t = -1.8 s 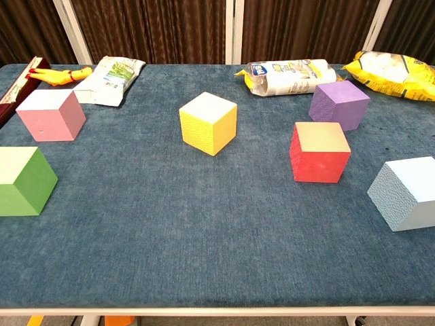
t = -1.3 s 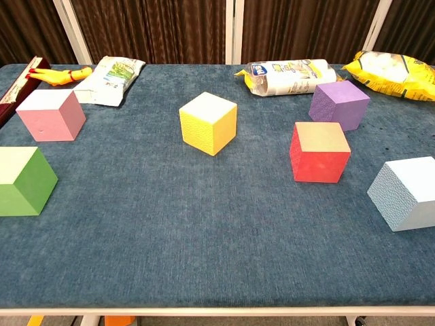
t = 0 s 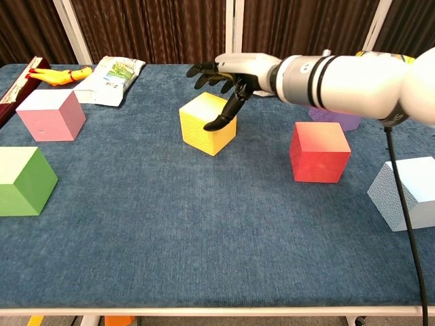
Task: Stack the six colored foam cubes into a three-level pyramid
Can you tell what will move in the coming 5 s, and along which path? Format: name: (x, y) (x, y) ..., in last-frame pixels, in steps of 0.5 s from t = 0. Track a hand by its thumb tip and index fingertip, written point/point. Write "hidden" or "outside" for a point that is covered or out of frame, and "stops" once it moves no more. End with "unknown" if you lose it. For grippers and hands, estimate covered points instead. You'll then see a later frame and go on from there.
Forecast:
yellow foam cube: (208, 123) (209, 122) (208, 120) (205, 121) (203, 122) (199, 120) (190, 113) (191, 113) (194, 116) stops
right robot hand: (205, 128)/(188, 75) (203, 130)/(190, 80) (206, 124)/(193, 77) (210, 124)/(186, 77) (213, 130)/(184, 82) (203, 125)/(180, 77) (191, 117)/(173, 69) (192, 116)/(174, 72) (217, 106)/(193, 59) (311, 67)/(290, 16) (403, 43)/(405, 0)

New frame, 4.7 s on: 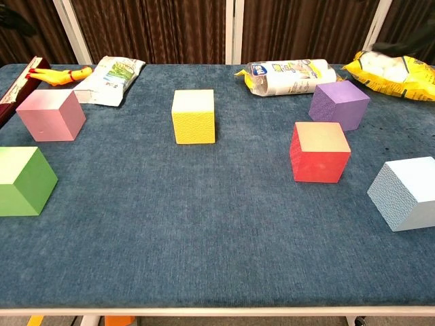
pink foam cube: (52, 115) (52, 115) (52, 115) (69, 110) (124, 105) (143, 111) (151, 113) (154, 114) stops
left robot hand: (0, 78)/(34, 33) (29, 113)/(54, 63) (38, 126)/(60, 87) (58, 120)/(68, 81) (111, 115)/(122, 78) (132, 122)/(143, 84) (142, 123)/(152, 85) (145, 125)/(156, 87) (147, 126)/(158, 88) stops
right robot hand: (372, 48)/(360, 0) (423, 41)/(434, 0) outside outside outside outside outside outside outside outside outside

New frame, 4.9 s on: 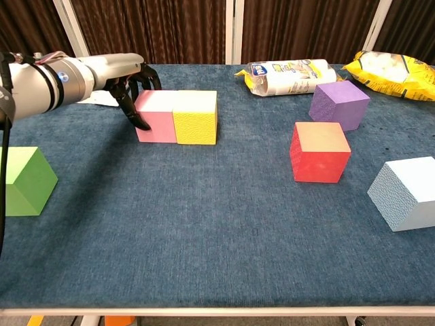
red foam cube: (319, 151) (319, 151) (319, 151) (319, 151) (317, 150) (289, 108) (264, 108) (244, 110) (236, 114) (233, 117) (232, 117)
left robot hand: (150, 129)/(161, 90) (138, 128)/(157, 75) (88, 106)/(107, 40) (49, 92)/(66, 18) (39, 91)/(55, 15) (35, 83)/(47, 7) (34, 84)/(47, 8) (34, 85)/(47, 10) (34, 87)/(47, 13) stops
right robot hand: outside outside (388, 145)/(356, 71) (351, 152)/(324, 82) (317, 156)/(296, 101) (287, 110)/(275, 54) (262, 108)/(247, 61) (241, 109)/(226, 67) (233, 114)/(218, 72) (231, 118)/(216, 72) (243, 115)/(224, 61)

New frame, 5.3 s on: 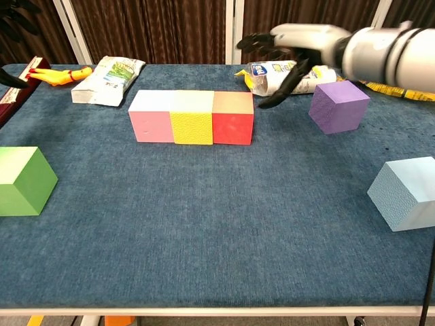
green foam cube: (22, 181) (22, 181) (22, 181) (25, 180) (24, 180) (24, 175) (38, 137) (99, 63) (150, 63) (167, 72) (171, 78)
left robot hand: (27, 86)/(41, 12) (14, 88)/(31, 14) outside (0, 174)/(16, 105) (0, 179)/(20, 115) (0, 186)/(29, 136) (15, 149)/(34, 100) (85, 72)/(95, 26) (142, 70)/(152, 31) (161, 78)/(171, 40) (166, 85)/(177, 47)
right robot hand: (259, 106)/(238, 47) (351, 79)/(332, 14) (419, 71)/(411, 12) (417, 59)/(416, 0) (421, 60)/(418, 0) (424, 63)/(418, 2) (427, 65)/(420, 4) outside outside outside outside

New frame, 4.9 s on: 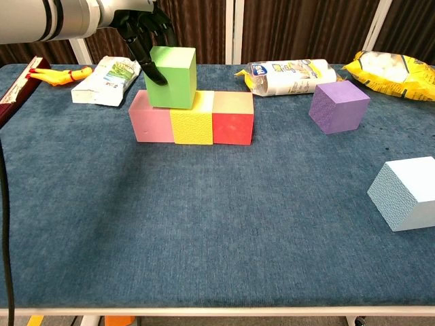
purple foam cube: (338, 107) (338, 107) (338, 107) (338, 107) (338, 107) (338, 105) (338, 96) (311, 73) (266, 60) (240, 71) (231, 80)
left robot hand: (166, 84)/(177, 46) (165, 88)/(176, 50) (156, 87)/(168, 43) (118, 64)/(117, 15) outside outside outside outside outside outside outside
right robot hand: outside outside outside (434, 78)/(412, 24) (397, 99)/(370, 45) (357, 116)/(330, 65) (344, 105)/(330, 69) (317, 84)/(306, 41) (268, 68)/(262, 27) (239, 79)/(232, 40) (229, 89)/(222, 50)

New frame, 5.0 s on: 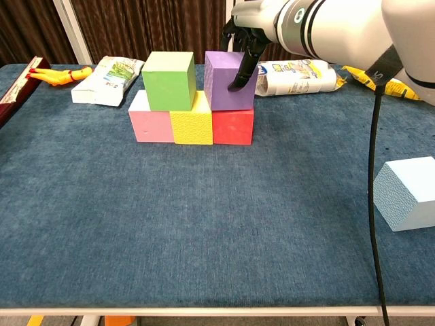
purple foam cube: (231, 80) (230, 84) (230, 84) (230, 82) (232, 77) (230, 74) (220, 79) (216, 81) (214, 81) (211, 80) (210, 81)
right robot hand: (229, 89)/(222, 50) (231, 92)/(216, 28) (252, 101)/(232, 47) (250, 102)/(239, 52) (245, 97)/(243, 45) (241, 94)/(243, 43) (231, 99)/(233, 49) (228, 101)/(230, 51) (225, 101)/(228, 51) stops

